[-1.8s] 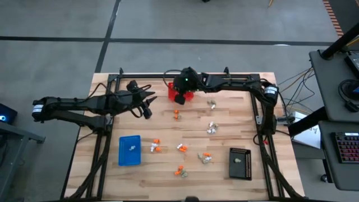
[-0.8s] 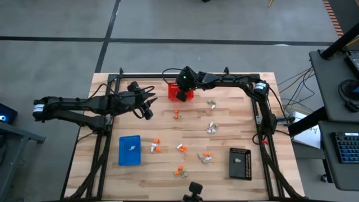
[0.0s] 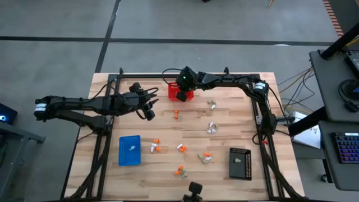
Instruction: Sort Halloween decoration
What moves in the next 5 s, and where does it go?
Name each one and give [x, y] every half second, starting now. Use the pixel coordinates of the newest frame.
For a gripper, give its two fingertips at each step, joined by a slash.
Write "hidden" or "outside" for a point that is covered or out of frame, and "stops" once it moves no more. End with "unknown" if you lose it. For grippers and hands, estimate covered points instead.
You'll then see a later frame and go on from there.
robot's left gripper: [157, 95]/[158, 98] [157, 95]/[158, 98] [157, 95]/[158, 98] [157, 96]/[158, 98] [157, 96]/[158, 98] [157, 97]/[159, 100] [160, 104]/[162, 106] [147, 104]/[149, 106] [144, 104]/[147, 106] [142, 104]/[147, 107] [143, 106]/[148, 109]
robot's right gripper: [179, 86]/[179, 86] [179, 86]/[179, 86] [178, 88]/[179, 85] [178, 85]/[179, 83] [191, 94]/[192, 92] [200, 112]/[201, 110] [194, 120]/[194, 118] stops

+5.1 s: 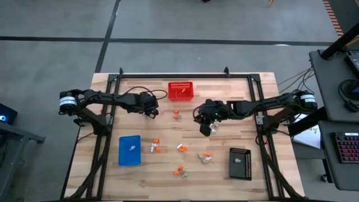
gray figurine: hidden hidden hidden hidden hidden hidden [169, 112] [169, 104] [168, 90] [167, 79] [167, 80]
robot's left gripper: [143, 106]/[148, 109] [144, 107]/[148, 110] [144, 108]/[148, 110] [146, 108]/[147, 109] [156, 101]/[157, 102] [168, 105]/[169, 106] [171, 110]/[172, 111] [165, 114]/[165, 116] [159, 92]/[161, 97] [162, 77]/[164, 82] [163, 72]/[165, 78]
robot's right gripper: [194, 120]/[194, 119] [194, 120]/[194, 118] [194, 120]/[194, 118] [193, 120]/[193, 118] [192, 119]/[192, 118] [189, 118]/[189, 116] [183, 115]/[183, 110] [185, 121]/[185, 115] stops

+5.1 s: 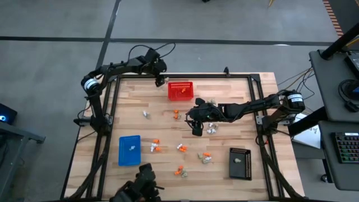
robot's left gripper: [163, 72]/[165, 78] [164, 76]/[166, 82] [165, 76]/[167, 82] [165, 77]/[167, 81] [166, 78]/[167, 83] [166, 80]/[167, 85] [166, 81]/[167, 85] [166, 78]/[167, 82] [168, 71]/[168, 76] [168, 69]/[167, 74] [162, 56]/[162, 60]
robot's right gripper: [185, 120]/[186, 115] [185, 120]/[186, 114] [185, 117]/[186, 112] [185, 118]/[186, 112] [185, 118]/[186, 112] [185, 117]/[186, 112] [185, 116]/[186, 111] [184, 96]/[187, 92] [181, 76]/[183, 74] [181, 74]/[183, 72] [175, 72]/[177, 71]

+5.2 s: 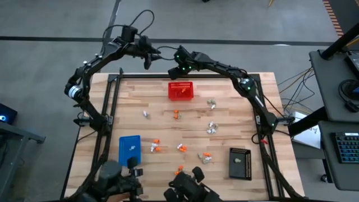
robot's left gripper: [160, 53]/[161, 57] [155, 47]/[156, 51] [155, 47]/[156, 52] [155, 47]/[156, 52] [155, 47]/[156, 52] [155, 47]/[156, 52] [157, 51]/[157, 55] [163, 62]/[163, 66] [175, 79]/[174, 83] [181, 91]/[181, 95] [180, 95]/[180, 99]
robot's right gripper: [176, 74]/[178, 73] [174, 76]/[179, 74] [174, 81]/[179, 79] [174, 82]/[179, 80] [175, 84]/[179, 82] [176, 83]/[177, 82] [181, 78]/[183, 77] [196, 100]/[198, 99] [222, 137]/[224, 135] [243, 159]/[244, 157] [244, 159]/[246, 156]

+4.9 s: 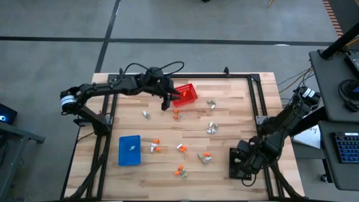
red basket: [183, 95] [183, 95] [183, 95] [183, 94] [182, 91] [181, 89] stops
orange pumpkin figurine: [185, 94] hidden hidden hidden hidden hidden [183, 86] stops
robot's left gripper: [180, 95]/[181, 98] [180, 91]/[181, 94] [185, 100]/[185, 101] [186, 105]/[186, 105] [184, 100]/[184, 100] [180, 96]/[180, 96] [183, 95]/[183, 95] [180, 102]/[180, 102] [176, 111]/[176, 111] [172, 107]/[172, 107] [172, 106]/[172, 106]
robot's right gripper: [244, 159]/[246, 157] [241, 160]/[244, 154] [236, 155]/[238, 150] [235, 154]/[237, 149] [235, 153]/[237, 148] [234, 153]/[237, 148] [229, 148]/[232, 144] [221, 138]/[224, 134] [214, 127]/[217, 123] [212, 129]/[213, 124] [209, 133]/[209, 127]

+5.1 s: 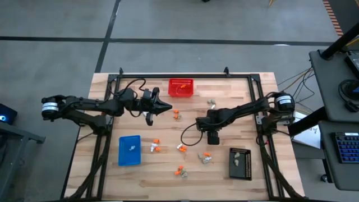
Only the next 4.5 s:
white ghost figurine: hidden hidden hidden hidden hidden [169, 129] [156, 133] [143, 138] [135, 139] [133, 141]
robot's left gripper: [172, 107]/[172, 107] [172, 107]/[172, 107] [172, 107]/[172, 107] [169, 104]/[169, 104] [163, 103]/[163, 103] [155, 101]/[155, 101] [150, 101]/[150, 101] [145, 99]/[145, 99] [141, 98]/[141, 98] [142, 99]/[142, 99]
robot's right gripper: [209, 133]/[209, 127] [209, 133]/[209, 130] [208, 131]/[208, 131] [201, 130]/[201, 129] [183, 129]/[183, 128] [170, 128]/[170, 128] [160, 134]/[160, 133] [144, 139]/[144, 138] [136, 140]/[135, 139] [133, 141]/[133, 140]

